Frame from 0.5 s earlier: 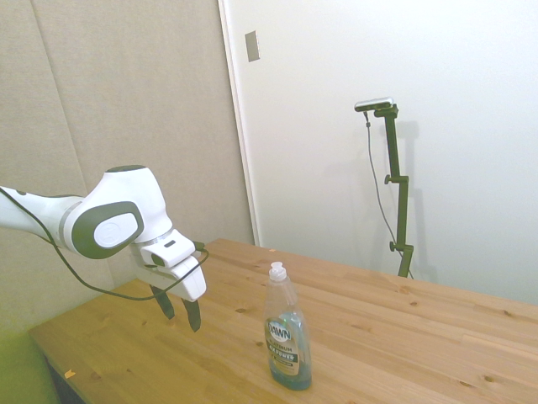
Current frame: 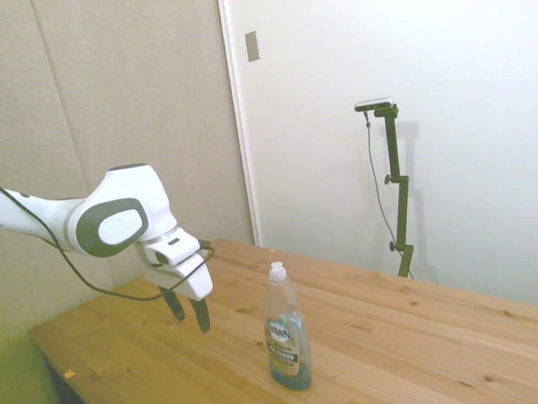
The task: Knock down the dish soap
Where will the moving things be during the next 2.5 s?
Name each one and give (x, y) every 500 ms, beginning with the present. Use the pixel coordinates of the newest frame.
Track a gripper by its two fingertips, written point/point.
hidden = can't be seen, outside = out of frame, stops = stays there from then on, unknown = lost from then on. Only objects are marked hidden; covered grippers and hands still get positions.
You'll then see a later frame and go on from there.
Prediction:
Dawn dish soap bottle: (288, 335) (288, 335) (288, 335) (293, 329) (311, 325) (330, 324)
gripper: (206, 326)/(184, 315) (224, 337)/(208, 329) (242, 349)/(234, 344) (271, 324)/(271, 323) (308, 294)/(308, 294) (338, 273)/(338, 273)

